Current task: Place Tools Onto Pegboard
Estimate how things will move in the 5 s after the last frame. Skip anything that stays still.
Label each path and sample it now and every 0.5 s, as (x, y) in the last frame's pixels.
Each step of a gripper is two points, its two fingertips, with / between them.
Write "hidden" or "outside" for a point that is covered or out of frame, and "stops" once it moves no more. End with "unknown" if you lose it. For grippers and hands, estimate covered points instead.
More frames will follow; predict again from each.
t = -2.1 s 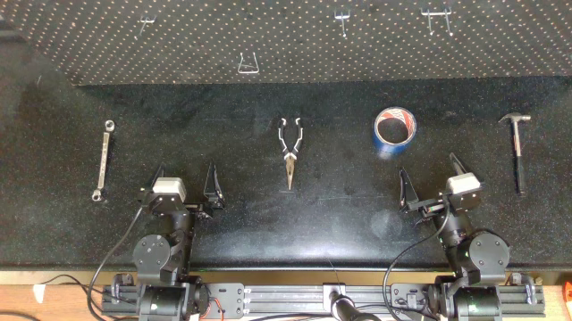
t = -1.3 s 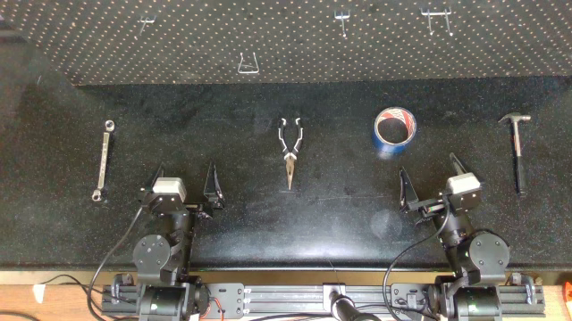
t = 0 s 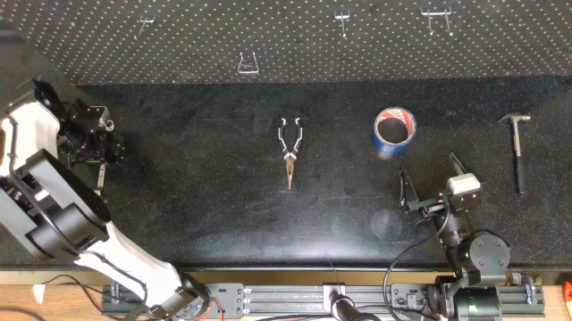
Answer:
silver ring wrench: (104, 160) (123, 129) (142, 98) (149, 90) (147, 78) (163, 53) stops
black and white needle-nose pliers: (290, 150) (290, 150) (290, 150) (290, 150) (290, 150) (290, 150) (290, 150) (290, 150) (290, 150) (290, 150) (276, 131)
robot's left gripper: (87, 161)/(126, 160) (113, 157)/(115, 157) (133, 93)/(134, 93) (144, 83)/(144, 83) (148, 79)/(148, 79) (123, 70)/(171, 69) (267, 155)/(309, 151) (267, 141)/(308, 138) (270, 139)/(308, 137) (280, 139)/(302, 138) (277, 134)/(299, 133)

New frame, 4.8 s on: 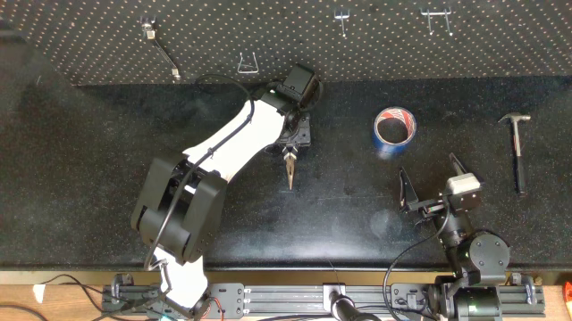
black and white needle-nose pliers: (290, 150) (254, 103) (220, 52) (229, 53) (239, 58) (243, 62) stops
robot's left gripper: (280, 139)/(302, 138) (247, 90)/(271, 87) (213, 35)/(240, 32) (225, 41)/(250, 39) (215, 42)/(261, 38) (149, 143)/(196, 136) (164, 165)/(209, 162) stops
robot's right gripper: (402, 164)/(448, 152) (402, 164)/(448, 152) (402, 164)/(448, 152) (402, 164)/(448, 152) (402, 164)/(448, 152) (402, 164)/(448, 152) (402, 164)/(448, 152) (404, 162)/(450, 151) (357, 133)/(398, 132) (352, 127)/(393, 123) (371, 127)/(373, 127)

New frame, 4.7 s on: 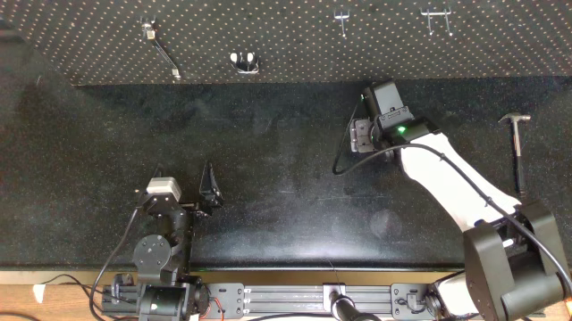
black-handled claw hammer: (517, 149) (517, 149) (517, 149) (517, 149) (517, 149) (517, 149) (517, 149) (517, 149) (517, 149) (498, 124) (475, 93)
robot's right gripper: (358, 127)/(388, 124) (348, 90)/(349, 89) (313, 46)/(315, 46) (325, 36)/(327, 35) (322, 36)/(331, 34) (321, 50)/(334, 46) (386, 164)/(434, 168) (506, 156)/(552, 164) (495, 167)/(539, 171) (511, 160)/(513, 160) (489, 87)/(491, 87)

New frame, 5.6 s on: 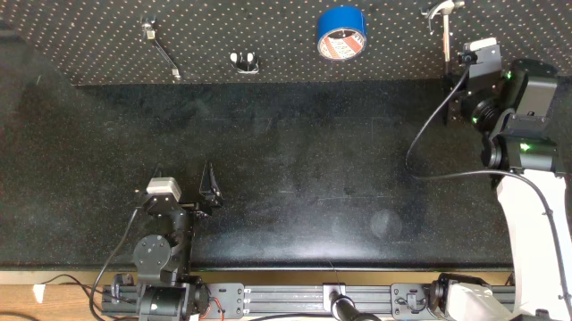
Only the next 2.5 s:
black-handled claw hammer: (446, 55) (437, 54) (433, 36) stops
robot's right gripper: (445, 73)/(447, 72) (435, 75)/(448, 73) (412, 144)/(458, 135) (407, 162)/(454, 152) (407, 163)/(454, 151) unknown

